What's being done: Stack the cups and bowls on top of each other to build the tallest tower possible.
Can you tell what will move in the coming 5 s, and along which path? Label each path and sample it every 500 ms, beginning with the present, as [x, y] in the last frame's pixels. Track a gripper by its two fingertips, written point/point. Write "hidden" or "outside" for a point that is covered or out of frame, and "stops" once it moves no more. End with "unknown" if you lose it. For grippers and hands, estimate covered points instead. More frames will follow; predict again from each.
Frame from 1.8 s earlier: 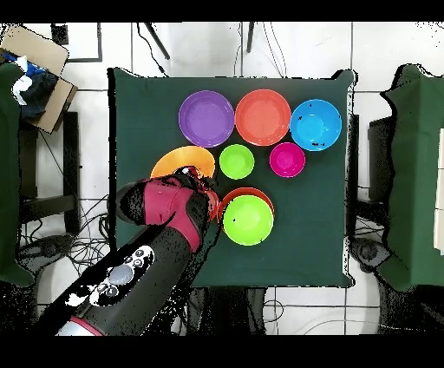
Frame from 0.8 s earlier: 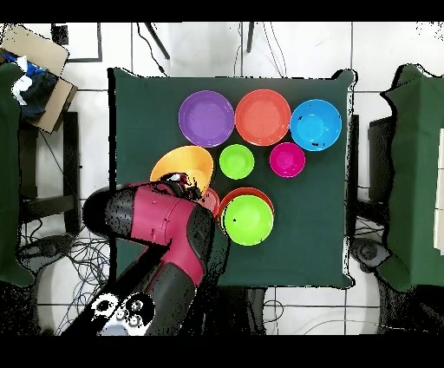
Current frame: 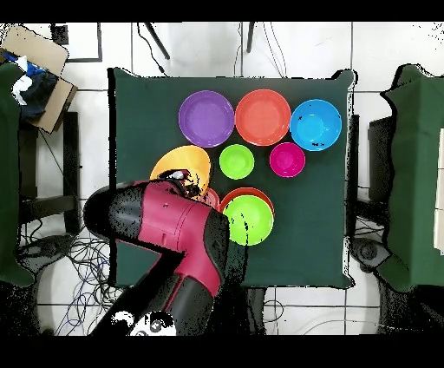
gripper: [202, 187]/[202, 187] [203, 189]/[203, 189] [203, 191]/[203, 191] [214, 190]/[214, 190] [229, 182]/[229, 182] [231, 183]/[231, 183] [236, 184]/[236, 184] [238, 186]/[238, 186] [240, 185]/[240, 185] [242, 184]/[242, 184] [232, 185]/[232, 185]

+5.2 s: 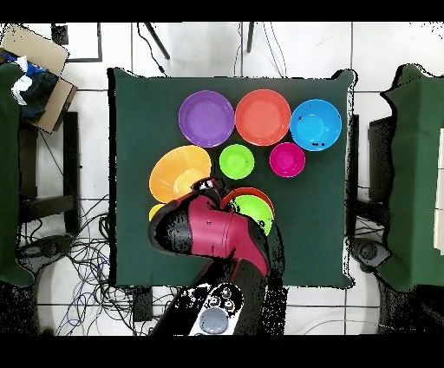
gripper: [228, 187]/[228, 187] [228, 187]/[228, 187] [228, 187]/[228, 188] [225, 181]/[232, 194] [218, 181]/[226, 193] [212, 185]/[221, 197] [210, 184]/[218, 196] [199, 182]/[207, 195] [182, 178]/[190, 191] [178, 175]/[186, 188] [188, 179]/[195, 192]

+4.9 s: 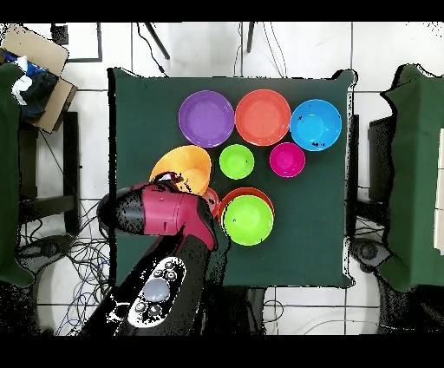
large orange bowl: [181, 174] [180, 171] [181, 170] [180, 169] [180, 169] [180, 169] [184, 170] [186, 171] [187, 171] [188, 171] [193, 172]
gripper: [186, 178]/[193, 191] [192, 179]/[199, 191] [194, 177]/[201, 189] [195, 175]/[202, 188] [198, 177]/[205, 189] [204, 187]/[211, 199] [206, 189]/[213, 201] [208, 190]/[215, 202] [212, 189]/[219, 201] [212, 190]/[219, 202] [213, 193]/[220, 205]

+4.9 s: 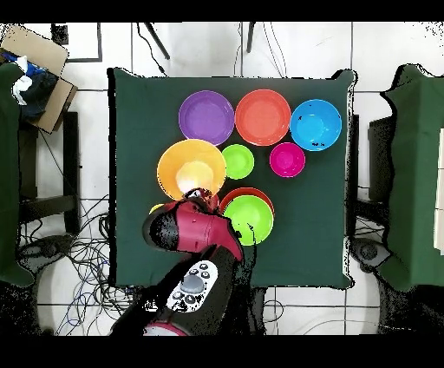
large orange bowl: [191, 171] [208, 173] [213, 174] [211, 174] stops
small green cup: [237, 161] [248, 161] [253, 162] stops

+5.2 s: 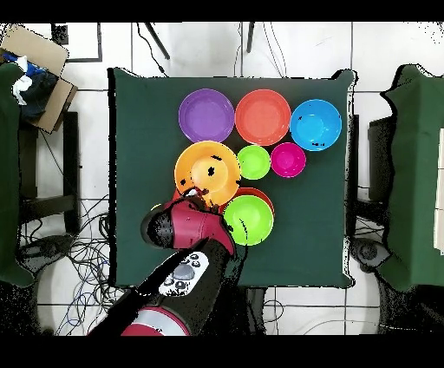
large orange bowl: [207, 174] [207, 174] [203, 179] [203, 180] [201, 175] stops
gripper: [210, 190]/[217, 202] [211, 191]/[218, 202] [217, 190]/[224, 201] [218, 189]/[225, 200] [215, 185]/[222, 196] [206, 182]/[212, 194] [203, 182]/[210, 194] [205, 186]/[212, 198] [207, 184]/[214, 195] stops

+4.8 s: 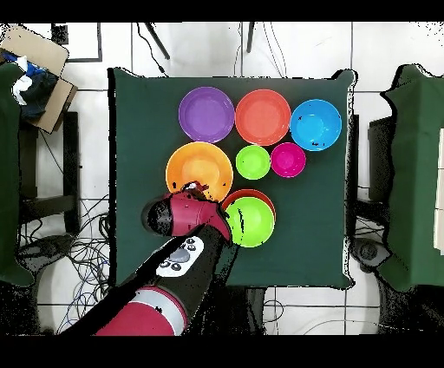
gripper: [210, 186]/[217, 197] [208, 183]/[216, 194] [204, 174]/[212, 186] [201, 174]/[209, 186] [200, 182]/[208, 194] [204, 187]/[212, 199] [216, 191]/[223, 202] [218, 194]/[225, 205] [218, 191]/[224, 203] [213, 181]/[219, 193] [206, 172]/[213, 184]

